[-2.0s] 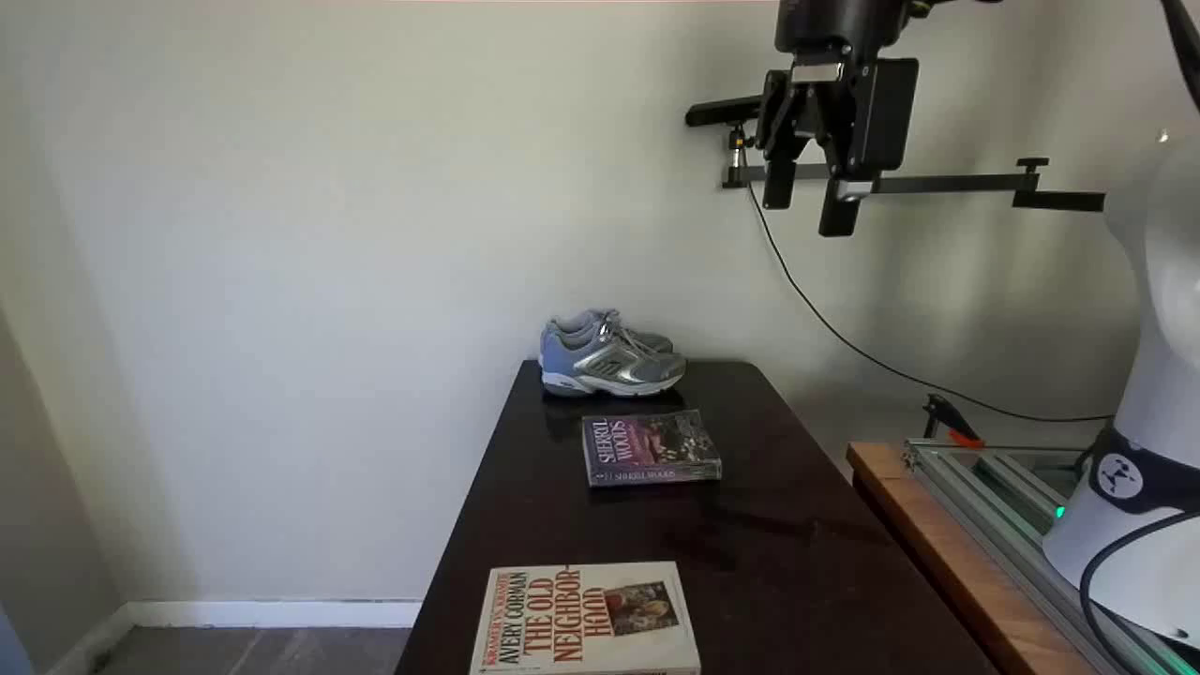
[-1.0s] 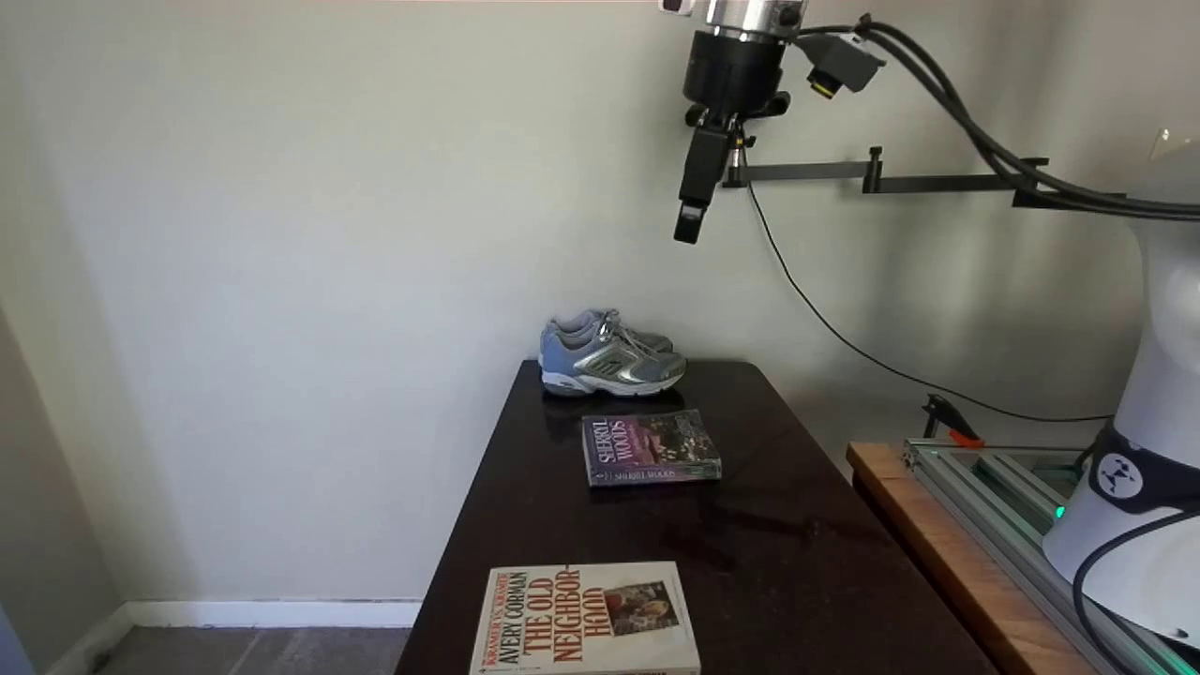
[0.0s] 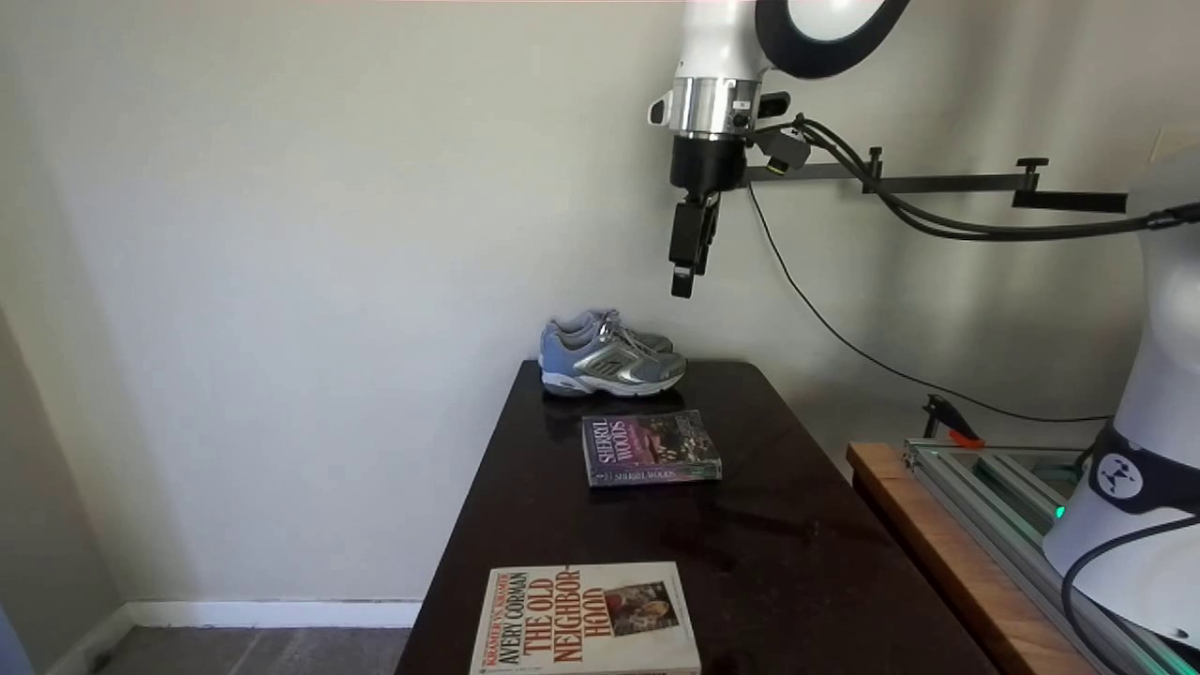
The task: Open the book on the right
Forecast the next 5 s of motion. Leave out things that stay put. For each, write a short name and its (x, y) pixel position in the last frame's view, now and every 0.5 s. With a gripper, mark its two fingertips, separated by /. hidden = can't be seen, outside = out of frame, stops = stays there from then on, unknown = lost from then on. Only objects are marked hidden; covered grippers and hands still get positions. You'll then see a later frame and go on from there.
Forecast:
purple Sherryl Woods paperback book: (651, 448) (651, 448) (651, 448) (651, 448) (651, 448) (651, 448) (650, 449) (649, 451) (646, 458) (644, 468) (640, 477)
gripper: (696, 274)/(681, 295) (700, 312)/(690, 325) (698, 336)/(704, 348) (694, 344)/(709, 357) (684, 361)/(704, 376) (667, 388)/(685, 406) (661, 409)/(677, 427) (657, 427)/(670, 438) (654, 427)/(664, 431) (655, 436)/(667, 431) (652, 440)/(664, 427)

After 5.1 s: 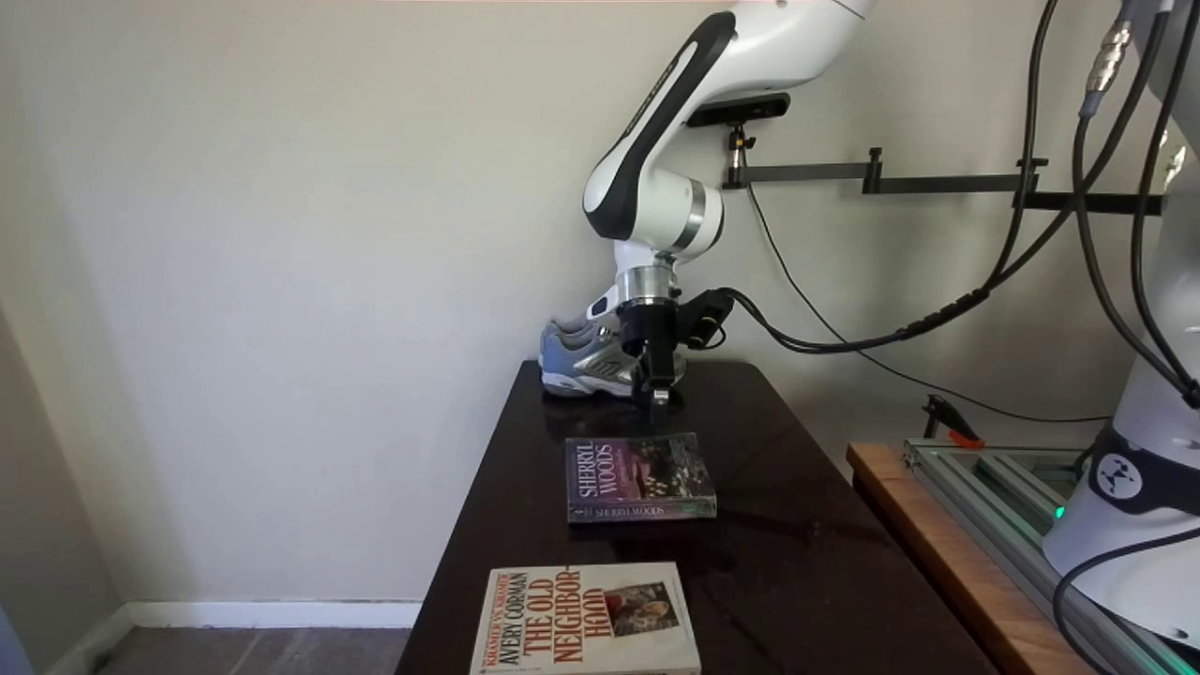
purple Sherryl Woods paperback book: (639, 478) (638, 490) (635, 497) (626, 506) stops
gripper: (652, 441)/(664, 427) (656, 449)/(670, 429) (655, 453)/(670, 430) (637, 459)/(656, 434) (641, 466)/(664, 435) (637, 468)/(665, 434) (627, 484)/(663, 462) (625, 502)/(666, 492) (628, 487)/(678, 476) (633, 487)/(686, 476) (643, 503)/(702, 493)

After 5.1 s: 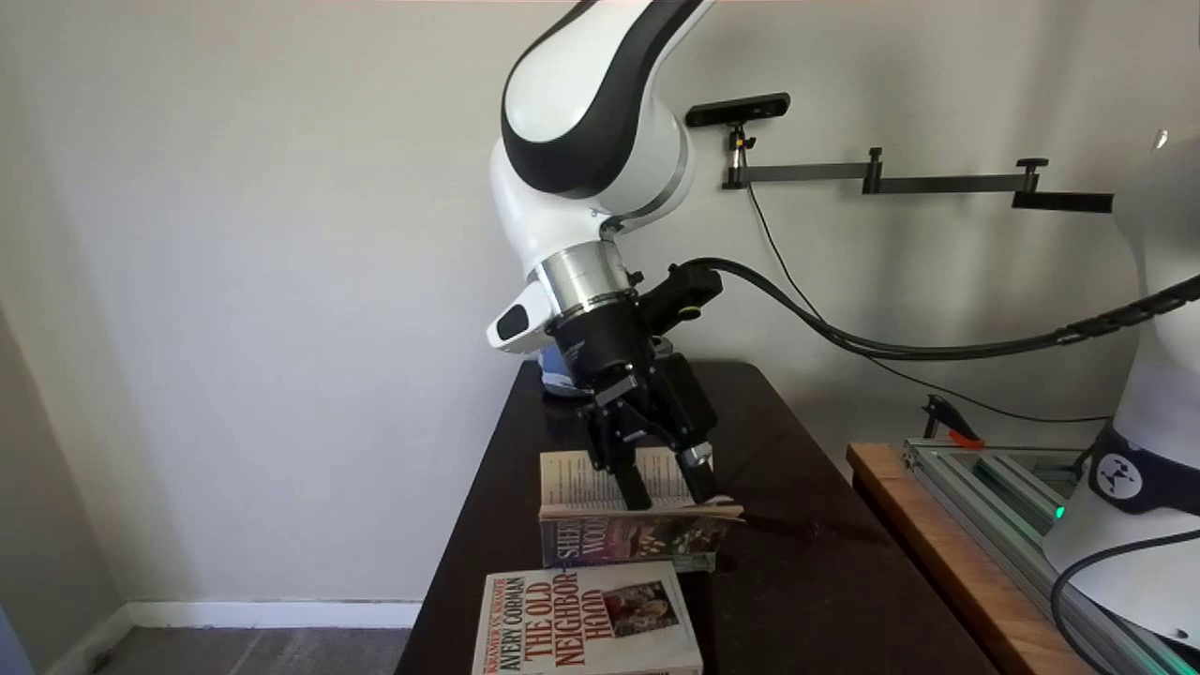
purple Sherryl Woods paperback book: (632, 510) (634, 515) (635, 523) (636, 531) (636, 538) (627, 534) (619, 530) (619, 529) (619, 516) (620, 501) (620, 493)
gripper: (646, 507)/(706, 497) (652, 529)/(718, 529) (655, 553)/(731, 565) (666, 565)/(747, 585) (679, 574)/(760, 600) (647, 580)/(722, 623) (640, 580)/(711, 633) (640, 579)/(713, 634) (634, 580)/(710, 637) (616, 569)/(697, 629) (581, 504)/(660, 562)

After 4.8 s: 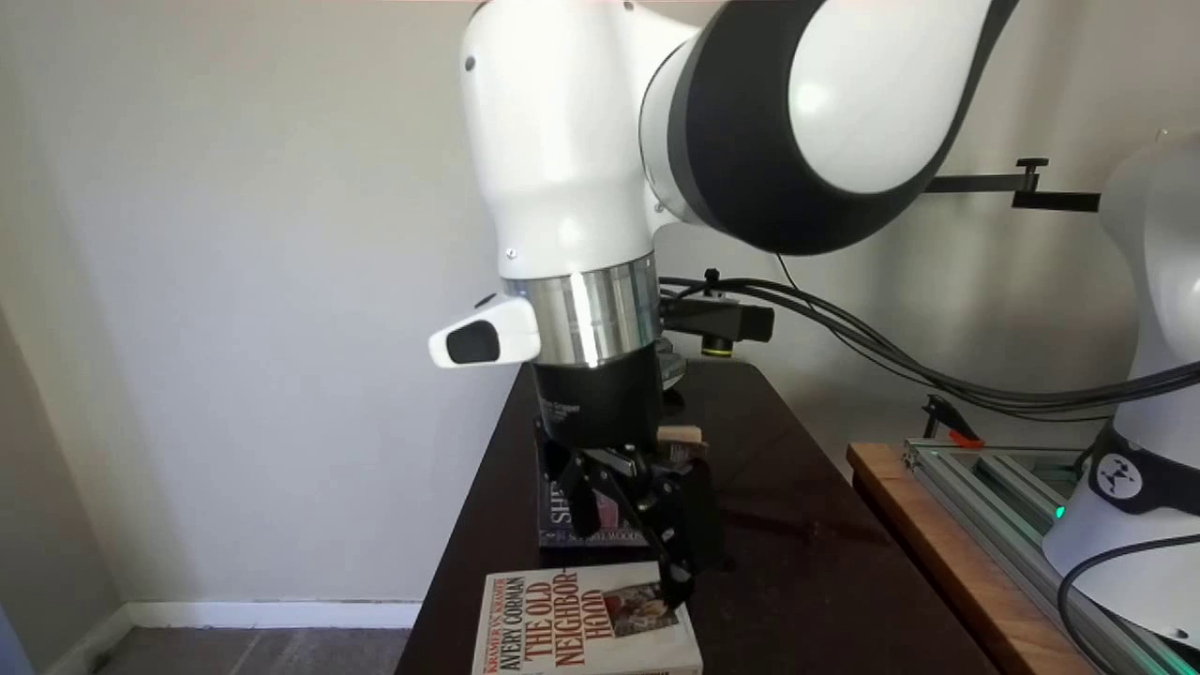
purple Sherryl Woods paperback book: (621, 491) (619, 495) (619, 497) (619, 497) (619, 497) (619, 497) (619, 497) (618, 498) (617, 501) (615, 505) (612, 521)
gripper: (590, 531)/(672, 590) (575, 456)/(641, 508) (596, 375)/(623, 408) (640, 378)/(652, 404) (663, 419)/(670, 441) (649, 451)/(658, 465) (637, 467)/(650, 479) (632, 465)/(645, 477) (635, 474)/(648, 487) (624, 473)/(636, 485) (623, 479)/(635, 479)

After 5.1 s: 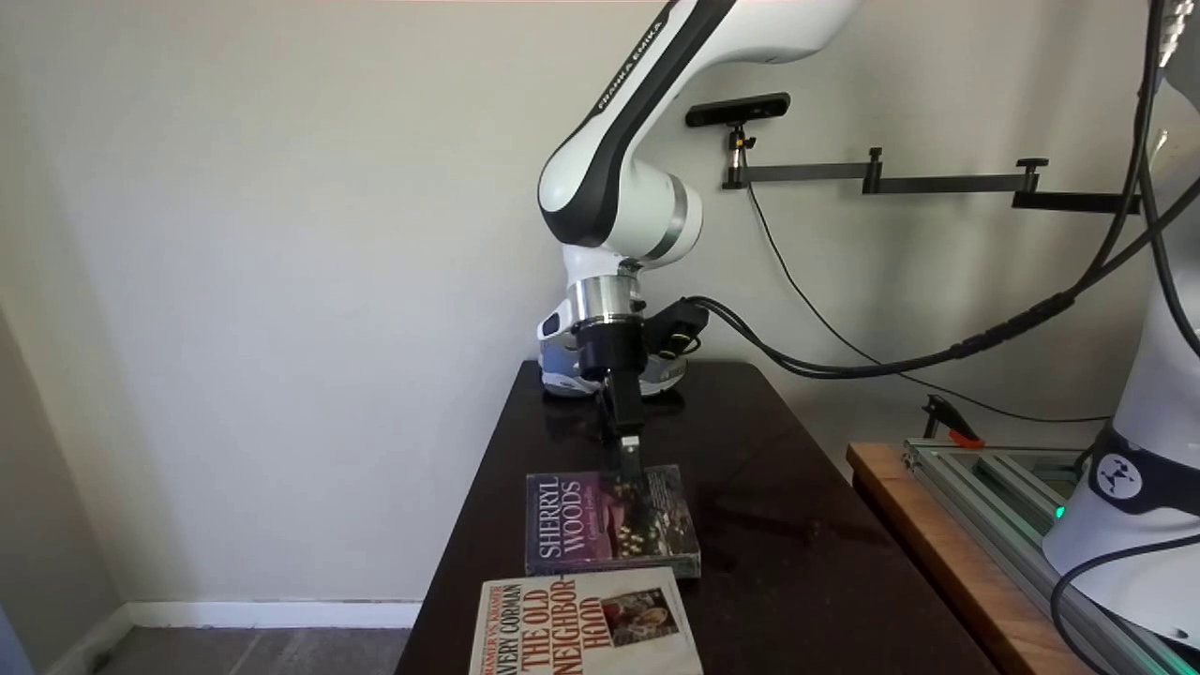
purple Sherryl Woods paperback book: (611, 523) (610, 534) (605, 544) (602, 544) (602, 545) (604, 550) stops
white Avery Corman book: (585, 634) (580, 646) (576, 659) stops
gripper: (623, 479)/(635, 477) (625, 481)/(639, 473) (618, 491)/(635, 484) (604, 486)/(624, 479) (602, 501)/(629, 495) (600, 518)/(636, 514) (616, 536)/(663, 543) (634, 557)/(664, 567) (640, 559)/(654, 564) (634, 556)/(656, 565) (623, 546)/(665, 561)

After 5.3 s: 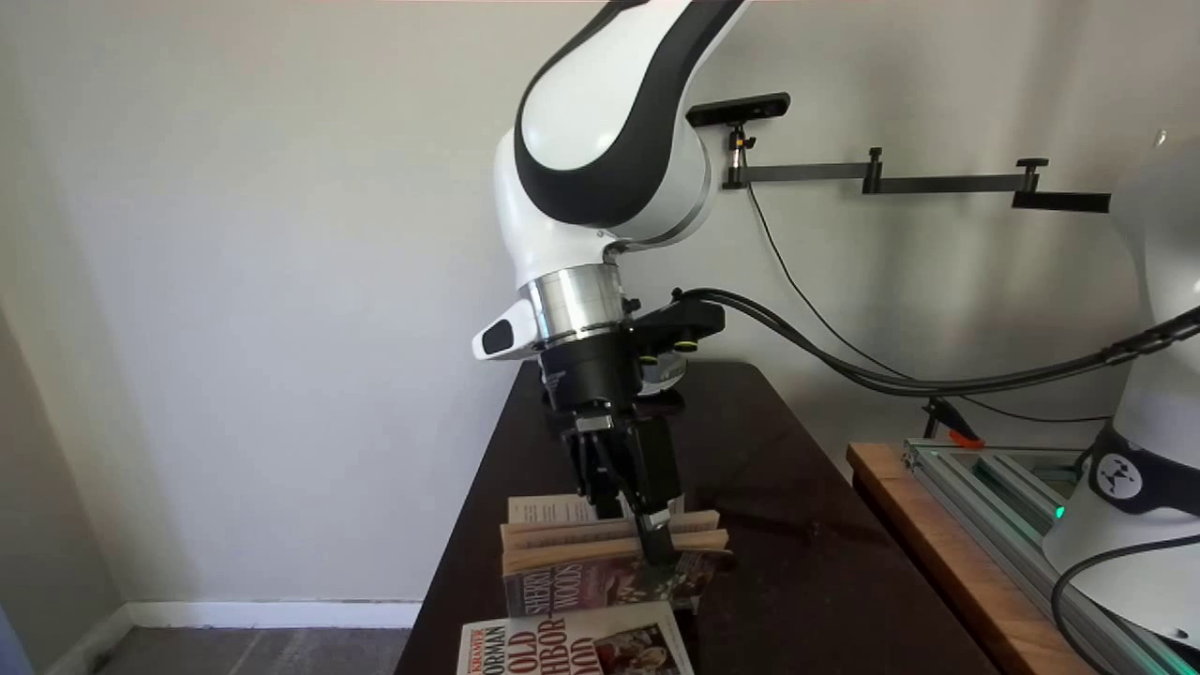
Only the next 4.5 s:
purple Sherryl Woods paperback book: (607, 559) (609, 573) (611, 585) (611, 586) (612, 588) (614, 588) (615, 587) (612, 592) stops
gripper: (621, 542)/(660, 556) (603, 536)/(647, 551) (599, 542)/(643, 557) (602, 551)/(650, 568) (616, 577)/(671, 598) (634, 601)/(693, 627) (651, 618)/(714, 648) (670, 645)/outside (665, 658)/outside (664, 668)/outside

